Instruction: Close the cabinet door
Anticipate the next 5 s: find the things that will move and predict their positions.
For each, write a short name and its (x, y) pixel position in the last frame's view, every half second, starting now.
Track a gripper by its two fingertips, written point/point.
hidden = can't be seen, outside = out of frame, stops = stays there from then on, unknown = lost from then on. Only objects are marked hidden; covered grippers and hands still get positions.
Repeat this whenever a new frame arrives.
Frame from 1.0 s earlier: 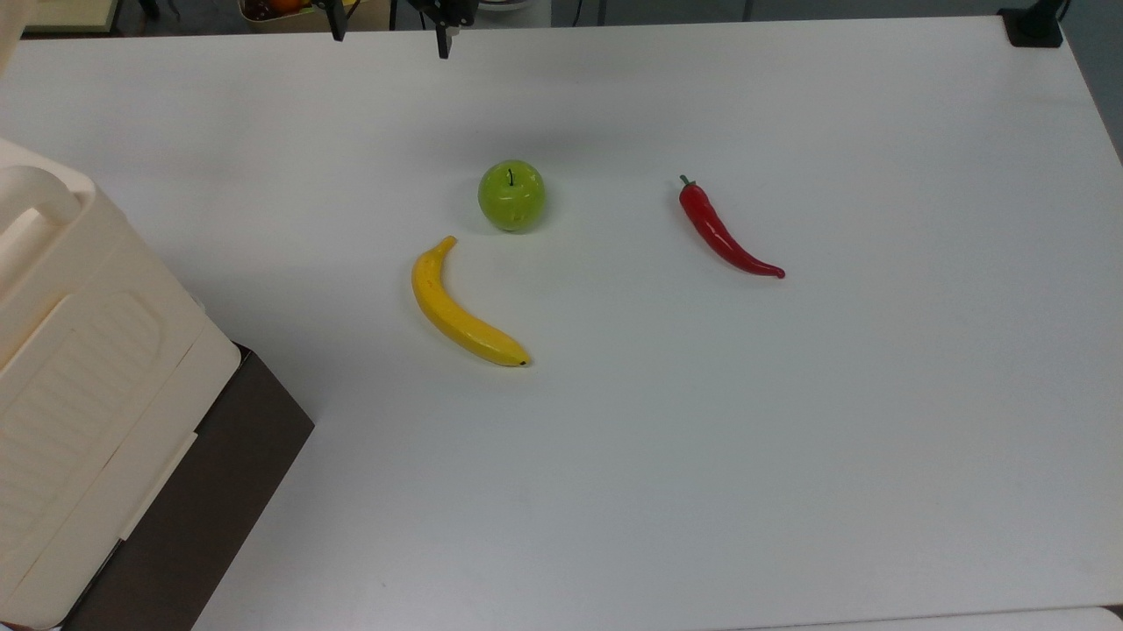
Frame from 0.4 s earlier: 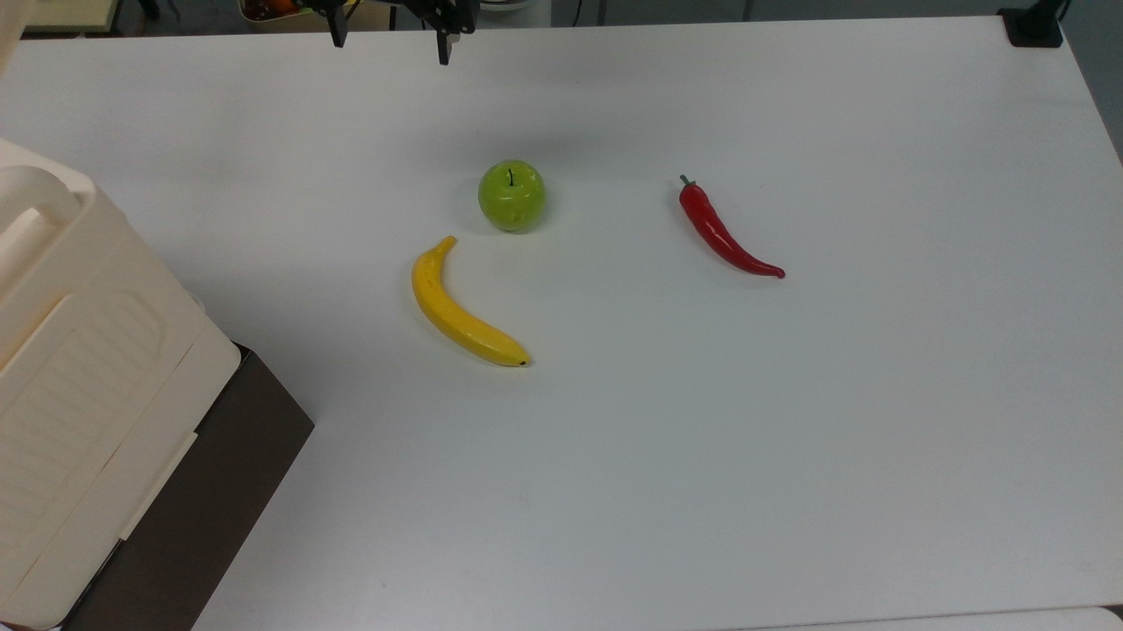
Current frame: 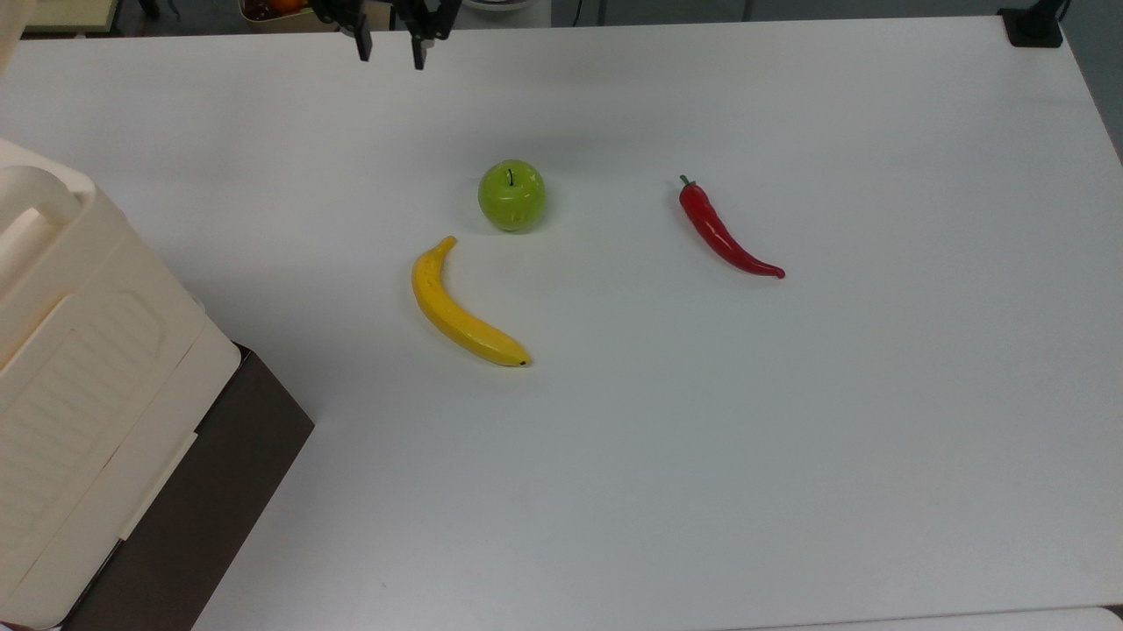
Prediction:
cream plastic cabinet door: (9, 28) (9, 28) (9, 28) (9, 28) (9, 28) (9, 28) (9, 28) (56, 42) (96, 84) hidden hidden
gripper: (369, 54)/(421, 62) (366, 53)/(367, 53) (233, 4)/(234, 4) outside outside outside outside outside (44, 30)/(45, 30) (9, 152)/(11, 152) (69, 178)/(71, 179)

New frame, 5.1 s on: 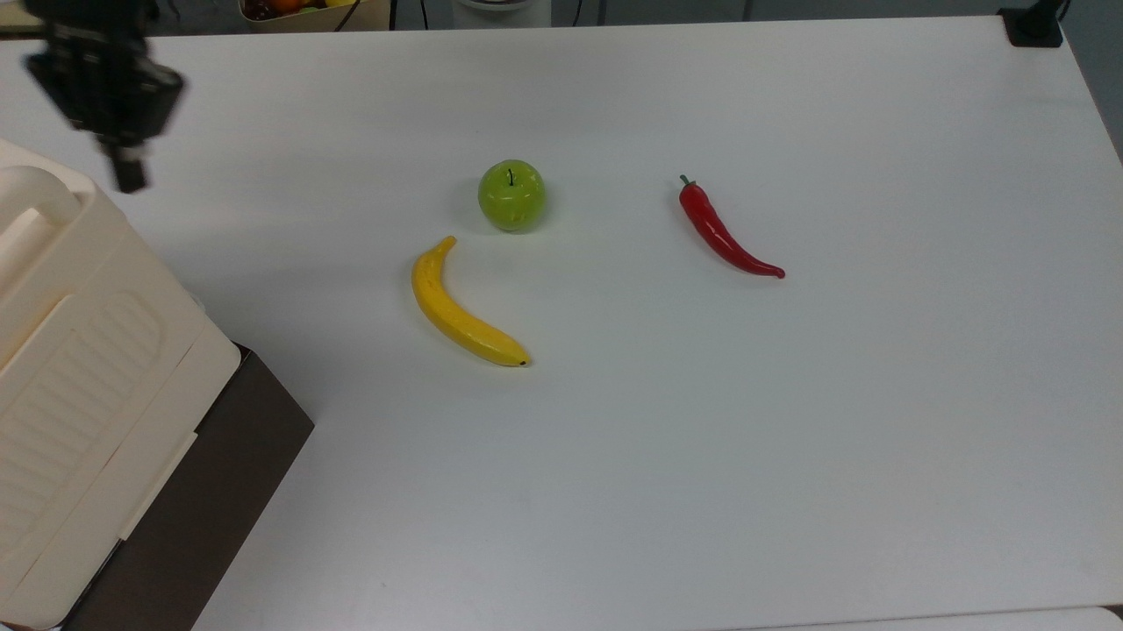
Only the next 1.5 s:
gripper: (130, 190)/(131, 190) (370, 138)/(372, 139) (456, 57)/(458, 57) (420, 20)/(467, 23)

